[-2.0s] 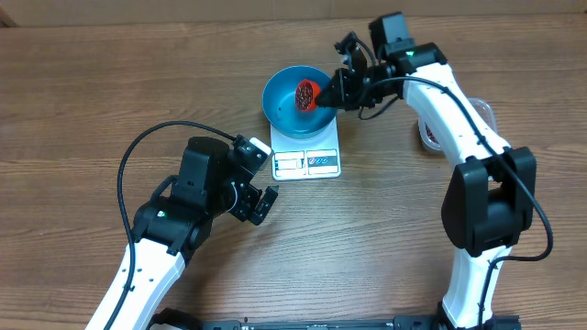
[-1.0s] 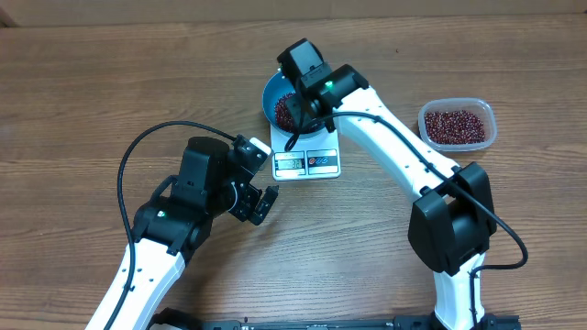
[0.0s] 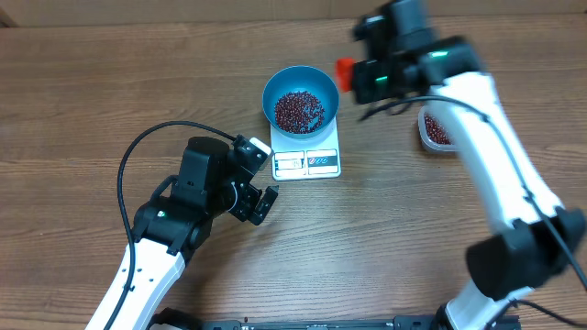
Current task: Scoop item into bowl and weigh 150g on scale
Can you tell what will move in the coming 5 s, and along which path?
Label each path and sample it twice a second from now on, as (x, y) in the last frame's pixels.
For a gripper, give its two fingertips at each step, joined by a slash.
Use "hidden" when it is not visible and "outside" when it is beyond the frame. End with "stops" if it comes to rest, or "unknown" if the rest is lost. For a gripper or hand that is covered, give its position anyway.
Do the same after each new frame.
red measuring scoop: (349, 75) (407, 97) (465, 118) hidden hidden (457, 122) (448, 123) (446, 123) (450, 125) (455, 121) (459, 114)
robot's right gripper: (363, 85)/(363, 85) (473, 110)/(473, 110) (480, 127)/(480, 127) (476, 139)/(476, 139) (461, 144)/(461, 144) (448, 143)/(448, 143) (438, 143)/(438, 143) (434, 140)/(434, 140) (451, 141)/(451, 141) (459, 138)/(459, 138) (462, 134)/(462, 134)

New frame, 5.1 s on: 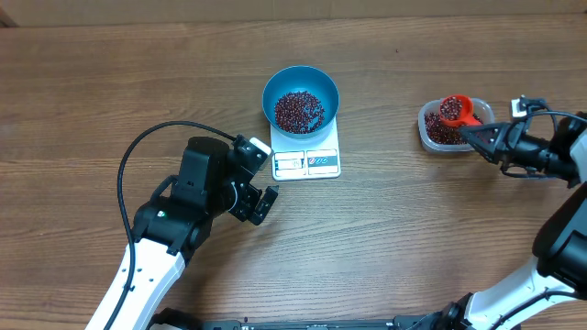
red measuring scoop: (460, 113) (412, 97) (358, 88) (318, 90) (312, 95) (313, 95) (309, 93) (305, 92) hidden hidden hidden
robot's right gripper: (459, 132)/(459, 132) (422, 122)/(422, 122) (360, 100)/(360, 100) (321, 113)/(321, 113) (316, 115)/(316, 115) (321, 110)/(321, 110) (315, 109)/(315, 109) (316, 106)/(316, 106) (316, 105)/(316, 105) (318, 104)/(318, 104) (330, 95)/(330, 95)

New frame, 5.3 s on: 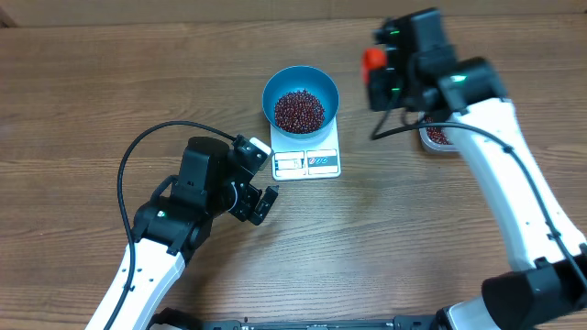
red measuring scoop: (375, 66) hidden hidden (447, 127) (444, 130) (442, 123) (446, 123) (448, 130) (455, 128) (465, 120) (463, 120)
robot's right gripper: (381, 88)/(381, 88) (452, 109)/(452, 109) (457, 122)/(457, 122) (451, 130)/(451, 130) (446, 134)/(446, 134) (444, 128)/(444, 128) (448, 121)/(448, 121) (449, 131)/(449, 131) (456, 135)/(456, 135) (471, 129)/(471, 129) (470, 135)/(470, 135)

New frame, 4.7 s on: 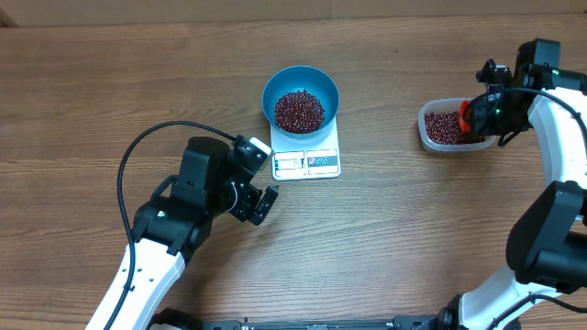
red measuring scoop: (469, 116) (457, 120) (447, 121) (445, 123) (449, 126) (459, 122) (459, 117) (429, 106) (370, 94) (322, 90) (310, 93)
robot's right gripper: (474, 126)/(474, 126) (465, 136)/(465, 136) (448, 139)/(448, 139) (439, 142)/(439, 142) (451, 139)/(451, 139) (464, 136)/(464, 136) (464, 134)/(464, 134) (439, 123)/(439, 123) (372, 113)/(372, 113) (325, 105)/(325, 105) (315, 110)/(315, 110)

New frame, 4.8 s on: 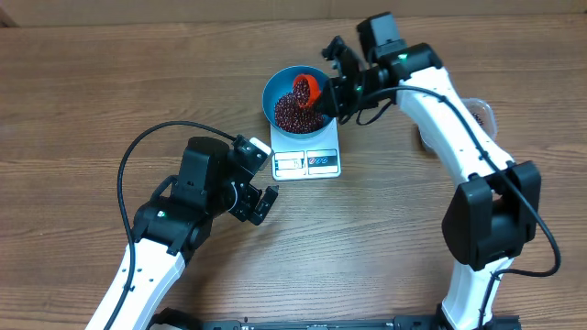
red measuring scoop: (310, 93) hidden hidden (339, 76) (449, 81) hidden hidden hidden hidden (447, 118) (441, 121)
robot's right gripper: (317, 108)/(317, 108) (316, 107)/(316, 107) (320, 103)/(320, 103) (346, 87)/(346, 87) (454, 97)/(454, 97) (479, 129)/(479, 129) (480, 137)/(480, 137) (474, 143)/(474, 143) (465, 142)/(465, 142) (443, 141)/(443, 141) (435, 143)/(435, 143)

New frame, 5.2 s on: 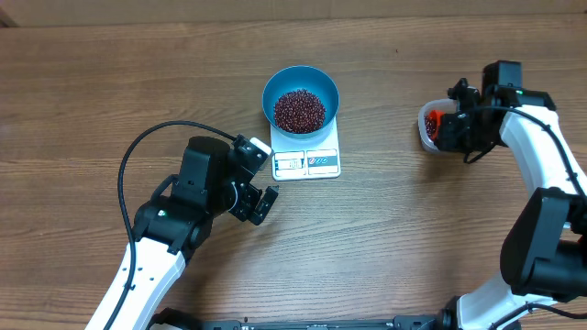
red measuring scoop: (439, 122) (441, 123) (444, 126) (449, 126) (453, 123) (437, 111) (369, 90) (338, 82) (320, 79) (305, 77) hidden
robot's right gripper: (438, 143)/(438, 143) (437, 143)/(437, 143) (444, 144)/(444, 144) (460, 140)/(460, 140) (457, 141)/(457, 141) (444, 129)/(444, 129) (379, 104)/(379, 104) (325, 109)/(325, 109) (322, 101)/(322, 101) (317, 92)/(317, 92) (317, 92)/(317, 92)

